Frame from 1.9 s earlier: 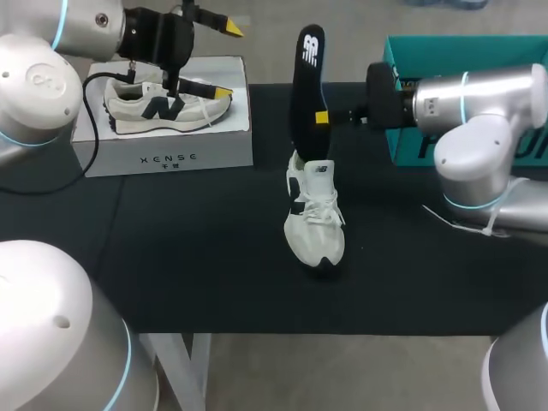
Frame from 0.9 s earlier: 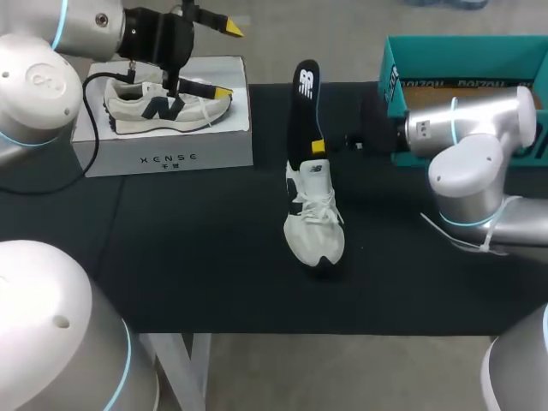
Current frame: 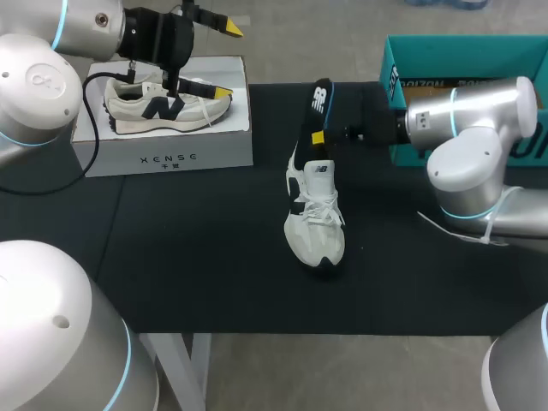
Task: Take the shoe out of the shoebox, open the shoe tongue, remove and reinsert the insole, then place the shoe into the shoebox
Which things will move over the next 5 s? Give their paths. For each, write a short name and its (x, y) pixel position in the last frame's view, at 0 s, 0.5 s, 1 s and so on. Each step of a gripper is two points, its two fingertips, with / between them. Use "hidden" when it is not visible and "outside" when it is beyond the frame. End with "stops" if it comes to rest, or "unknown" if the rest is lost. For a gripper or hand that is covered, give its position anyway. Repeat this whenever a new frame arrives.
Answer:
black insole: (313, 140) (307, 158) (309, 165) (307, 177) (309, 187) (309, 195) (311, 202) (311, 205) (312, 207) (312, 207) hidden
robot's right gripper: (313, 141)/(320, 141) (311, 157)/(312, 157) (312, 149)/(317, 149) (309, 158)/(310, 158) (312, 155)/(317, 155) (310, 155)/(310, 155) (312, 164)/(316, 164) (304, 144)/(328, 141) (321, 130)/(327, 129) (322, 135)/(322, 135) (308, 157)/(308, 157)

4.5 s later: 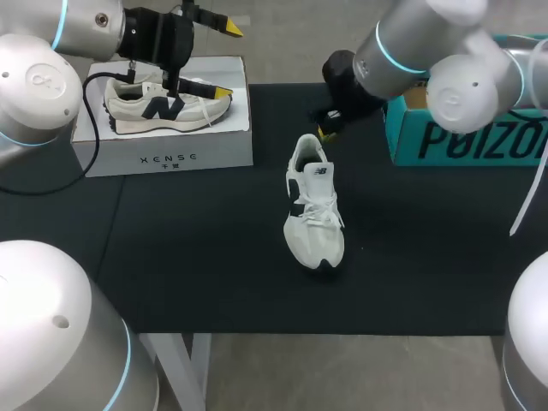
robot's right gripper: (322, 135)/(322, 135) (308, 157)/(308, 157) (309, 169)/(309, 169) (307, 177)/(307, 177) (311, 164)/(311, 164) (311, 175)/(316, 175) (295, 177)/(329, 176) (291, 174)/(332, 175) (293, 174)/(334, 176) (297, 164)/(324, 167) (314, 173)/(315, 173)

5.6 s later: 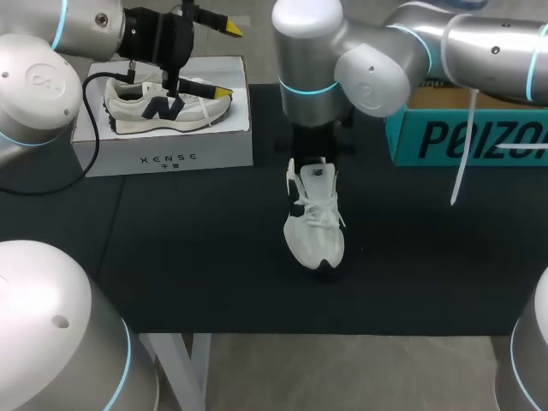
robot's right gripper: (307, 181)/(325, 182) (298, 184)/(334, 187) (294, 180)/(335, 183) (298, 181)/(338, 184) (298, 177)/(338, 182) (305, 170)/(345, 176) (304, 176)/(336, 181) (327, 186)/(328, 186) (344, 195)/(344, 195) (328, 194)/(328, 194) (318, 183)/(318, 183)

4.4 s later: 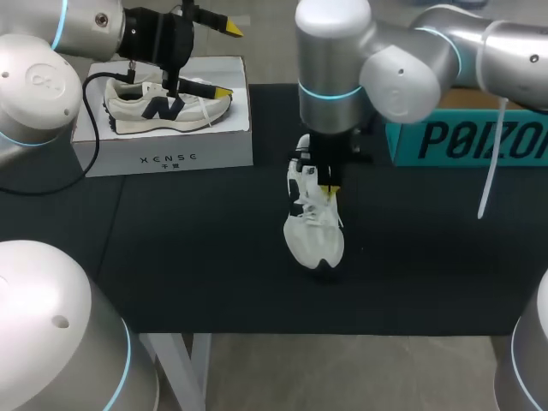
black insole: hidden hidden (312, 207) (312, 207) (312, 207) (312, 207) (312, 207) (312, 207) (312, 202) (313, 190) (314, 172)
white sneaker: (313, 207) (313, 207) (313, 207) (313, 207) (313, 207) (313, 207) (313, 207) (313, 207) (314, 202) (314, 190) (315, 170)
robot's right gripper: (330, 193)/(330, 193) (319, 188)/(319, 188) (318, 159)/(318, 159) (310, 143)/(310, 143) (310, 146)/(310, 146) (324, 140)/(327, 134) (307, 149)/(311, 134) (312, 146)/(314, 126) (309, 161)/(310, 138) (312, 155)/(312, 150) (331, 123)/(332, 119)

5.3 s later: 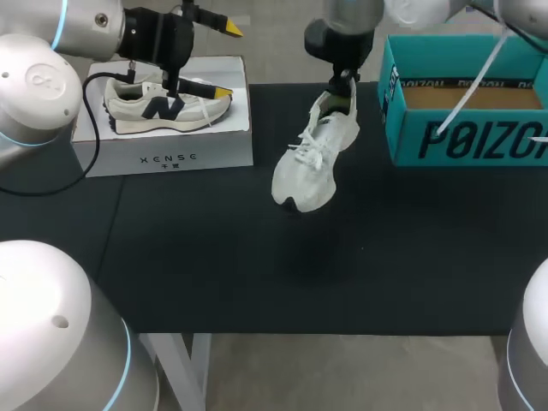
white sneaker: (317, 150) (322, 123) (346, 91) (388, 64) (413, 57) (447, 48) (469, 50) (476, 68) (483, 86) (486, 98) (487, 110)
robot's right gripper: (344, 103)/(347, 99) (351, 87)/(354, 83) (398, 51)/(404, 48) (465, 42)/(471, 40) (465, 41)/(472, 39) (510, 22)/(516, 21) (542, 41)/outside outside outside (546, 100)/outside outside

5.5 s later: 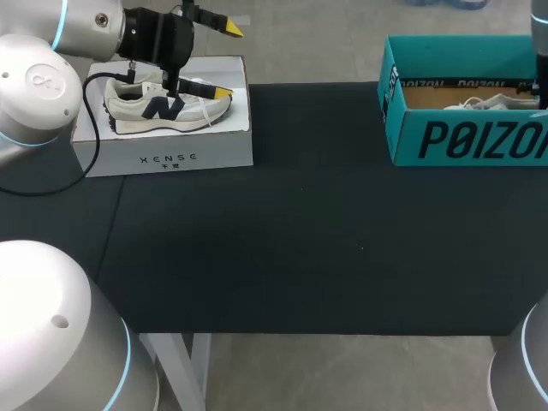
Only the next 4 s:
robot's left gripper: (239, 41)/(230, 91) (239, 41)/(230, 91) (239, 41)/(230, 91) (238, 40)/(230, 90) (207, 8)/(216, 53) outside/(216, 31) (149, 24)/(183, 40) (120, 54)/(158, 56) (99, 88)/(138, 80)
robot's right gripper: outside (535, 99)/outside (518, 63)/outside (513, 49)/outside stops

